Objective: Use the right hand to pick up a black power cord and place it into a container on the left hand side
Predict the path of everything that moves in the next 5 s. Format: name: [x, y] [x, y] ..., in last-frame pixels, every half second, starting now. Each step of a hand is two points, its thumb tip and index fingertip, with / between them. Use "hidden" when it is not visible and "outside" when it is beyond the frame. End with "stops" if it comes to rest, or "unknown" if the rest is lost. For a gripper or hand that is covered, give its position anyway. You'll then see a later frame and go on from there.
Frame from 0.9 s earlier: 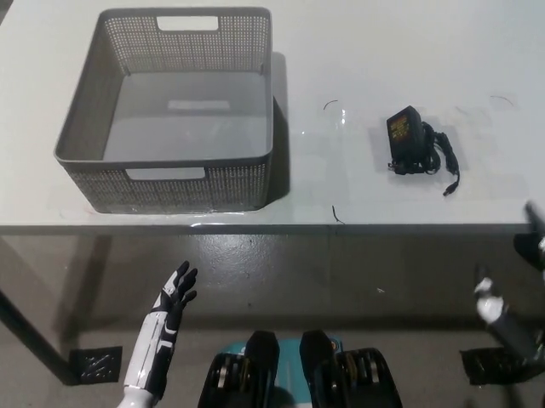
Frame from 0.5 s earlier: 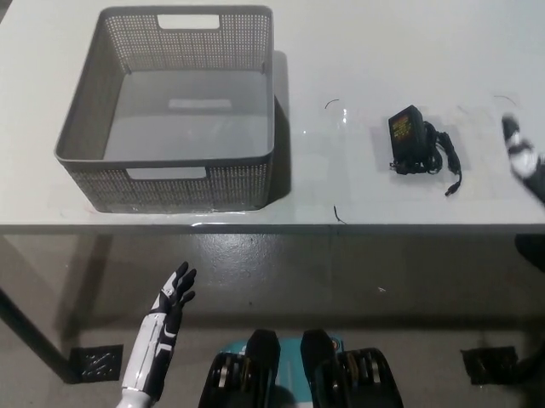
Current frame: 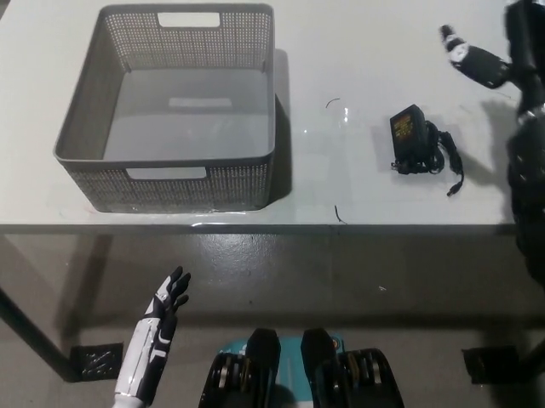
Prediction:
black power adapter with cord: [422, 145] [422, 145] [422, 145] [422, 145] [421, 146] [421, 143] [427, 130] [430, 122] hidden hidden [156, 16]
left robot hand: [172, 315]/[180, 267] [168, 326]/[173, 276] [153, 332]/[157, 280] [148, 330]/[152, 277] [142, 326]/[147, 272] [139, 320]/[143, 266] [135, 314]/[140, 260] [132, 313]/[137, 258] [133, 318]/[137, 264] [140, 322]/[142, 269] [147, 321]/[148, 266]
right robot hand: [445, 28]/[502, 0] [390, 58]/[444, 11] [368, 112]/[412, 63] [367, 137]/[411, 91] [371, 148]/[411, 102] [382, 144]/[413, 101] [392, 128]/[420, 86] [398, 118]/[425, 77] outside outside [121, 8]/[146, 0]

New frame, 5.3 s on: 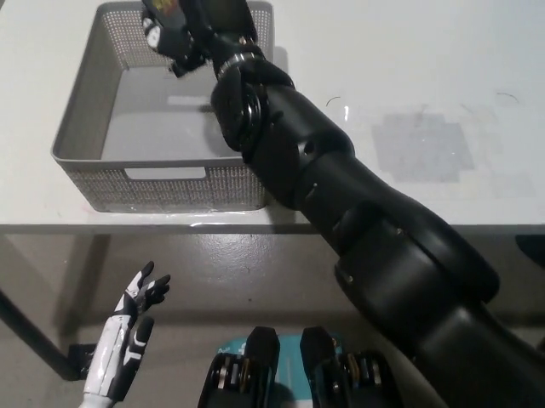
black power adapter with cord: [181, 32] [200, 146] [169, 150] stops
left robot hand: [150, 318]/[152, 262] [157, 307]/[158, 249] [163, 308]/[164, 250] [165, 312]/[167, 255] [166, 318]/[171, 265] [165, 322]/[171, 272] [154, 314]/[159, 263] [138, 297]/[147, 246] [141, 285]/[150, 234] [144, 282]/[151, 231] [146, 283]/[152, 231]
right robot hand: [146, 20]/[170, 0] [162, 89]/[186, 21] [186, 94]/[215, 24] [232, 36]/[265, 6] [299, 24]/[343, 0] [379, 148]/[433, 82] [414, 295]/[459, 224] [390, 323]/[422, 259] [402, 307]/[432, 247] [403, 301]/[432, 241] [404, 299]/[431, 240]

